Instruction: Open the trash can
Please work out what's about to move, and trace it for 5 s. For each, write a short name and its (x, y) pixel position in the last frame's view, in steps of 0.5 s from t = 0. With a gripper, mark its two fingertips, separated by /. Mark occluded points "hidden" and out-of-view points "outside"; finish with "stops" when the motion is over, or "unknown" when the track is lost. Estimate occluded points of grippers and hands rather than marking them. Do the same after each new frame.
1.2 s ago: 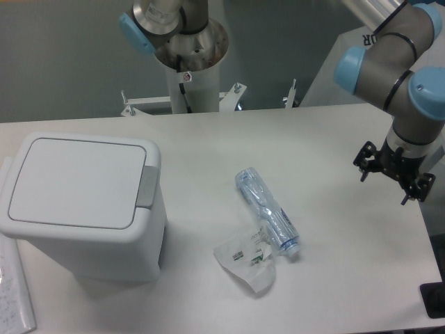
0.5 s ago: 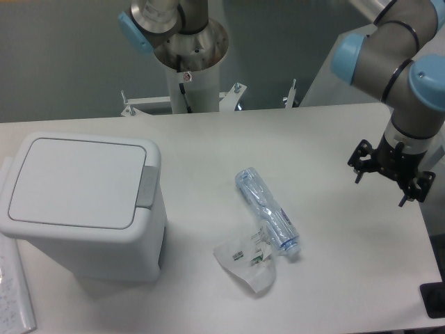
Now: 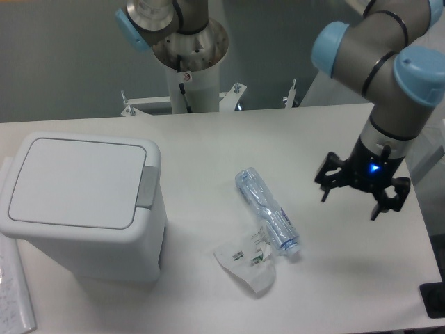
white trash can lid: (77, 182) (77, 182) (77, 182) (77, 182) (77, 182) (77, 182) (77, 182) (77, 182) (43, 163) (21, 152) (14, 152)
gripper: (372, 216)/(326, 200) (307, 233)/(259, 219) (251, 227)/(199, 213) (232, 225)/(179, 212) (219, 215)/(167, 200) (201, 216)/(151, 201) (198, 211)/(149, 196) (199, 208)/(150, 193) (200, 209)/(152, 195) (204, 208)/(155, 194) (266, 201)/(211, 190)

